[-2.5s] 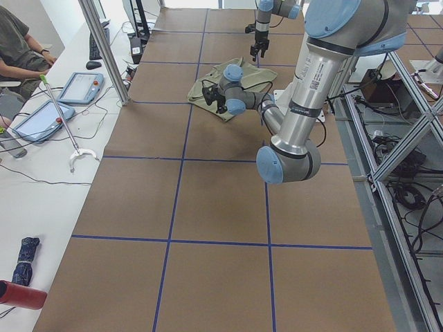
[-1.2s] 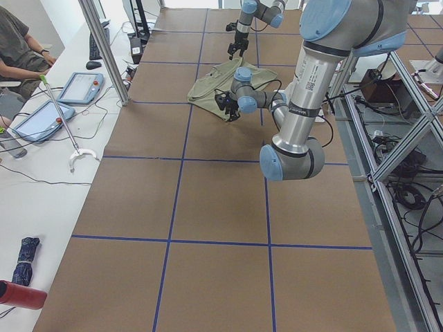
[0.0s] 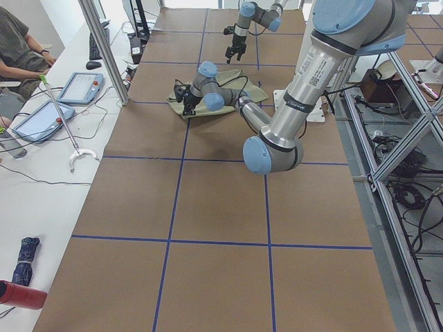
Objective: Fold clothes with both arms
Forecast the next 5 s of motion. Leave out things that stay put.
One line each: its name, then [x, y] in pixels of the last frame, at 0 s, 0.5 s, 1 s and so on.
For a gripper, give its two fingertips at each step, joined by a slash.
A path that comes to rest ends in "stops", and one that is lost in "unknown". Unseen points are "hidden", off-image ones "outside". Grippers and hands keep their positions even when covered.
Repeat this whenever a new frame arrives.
olive green shirt: [216, 94] [206, 98] [198, 101] stops
robot's left gripper: [183, 115]/[183, 114] [153, 111]/[153, 111] [149, 112]/[149, 109] [167, 109]/[166, 100] [172, 108]/[171, 99] stops
robot's right gripper: [228, 64]/[238, 61] [223, 65]/[232, 63] [222, 67]/[231, 65] [222, 77]/[228, 72] [228, 86]/[228, 77] [233, 87]/[230, 82] [238, 89]/[234, 84] [238, 90]/[235, 87] [235, 88]/[235, 88] [233, 82]/[233, 82] [240, 82]/[240, 82]

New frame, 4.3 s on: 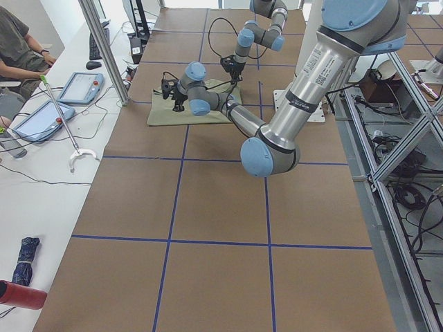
robot's left gripper: [174, 110]/[173, 100] [175, 109]/[173, 99] [175, 108]/[173, 98] [175, 109]/[173, 99] [175, 109]/[173, 99] [175, 109]/[174, 99] [175, 109]/[174, 99] [175, 109]/[174, 99] [175, 109]/[173, 99] [175, 110]/[174, 100] [186, 109]/[184, 99]

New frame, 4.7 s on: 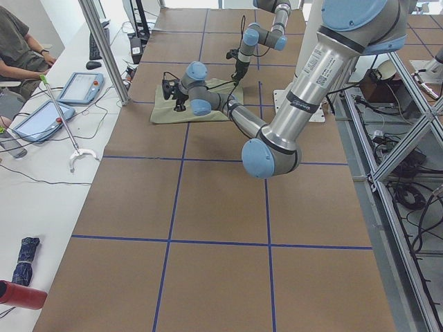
olive green shirt: [198, 102] [201, 101] [204, 100] [204, 100] [204, 100] [204, 100] [206, 99] [215, 98] [215, 97] [213, 97] [211, 99]
robot's left gripper: [176, 110]/[174, 100] [203, 107]/[200, 98] [235, 111]/[230, 102] [248, 118]/[243, 110] [249, 120]/[245, 114] [248, 118]/[247, 117] [250, 115]/[249, 114] [260, 101]/[260, 101] [256, 81]/[255, 81] [217, 85]/[217, 84] [200, 96]/[200, 96]
robot's right gripper: [236, 86]/[236, 85] [239, 83]/[240, 83] [244, 83]/[244, 83] [244, 83]/[245, 83] [244, 83]/[245, 82] [244, 83]/[245, 82] [244, 82]/[245, 81] [255, 71]/[255, 71] [251, 60]/[252, 60] [223, 62]/[224, 62] [204, 72]/[205, 72]

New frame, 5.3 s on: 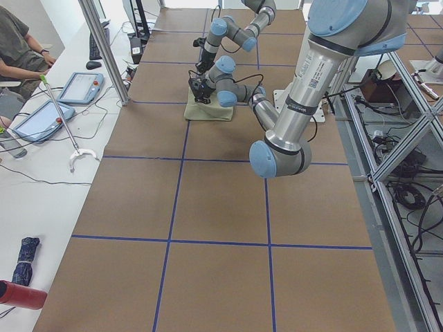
robot's left gripper: [196, 100]/[196, 100] [180, 108]/[180, 108] [167, 119]/[166, 111] [163, 131]/[165, 122] [155, 172]/[161, 163] [144, 212]/[154, 198] [167, 229]/[176, 204] [178, 235]/[188, 210] [184, 238]/[193, 213] stops
robot's right gripper: [201, 77]/[202, 76] [190, 79]/[194, 77] [179, 68]/[184, 60] [182, 44]/[186, 37] [198, 21]/[199, 15] [208, 12]/[208, 6] [209, 10]/[209, 4] stops

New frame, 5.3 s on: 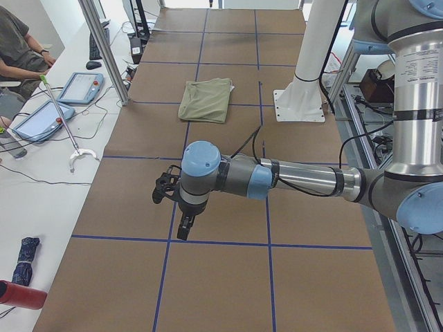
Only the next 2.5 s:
robot's left gripper: [184, 236]/[193, 211] [184, 235]/[193, 211] [184, 233]/[193, 208] [185, 231]/[194, 207] [187, 237]/[196, 212] [192, 243]/[200, 218]

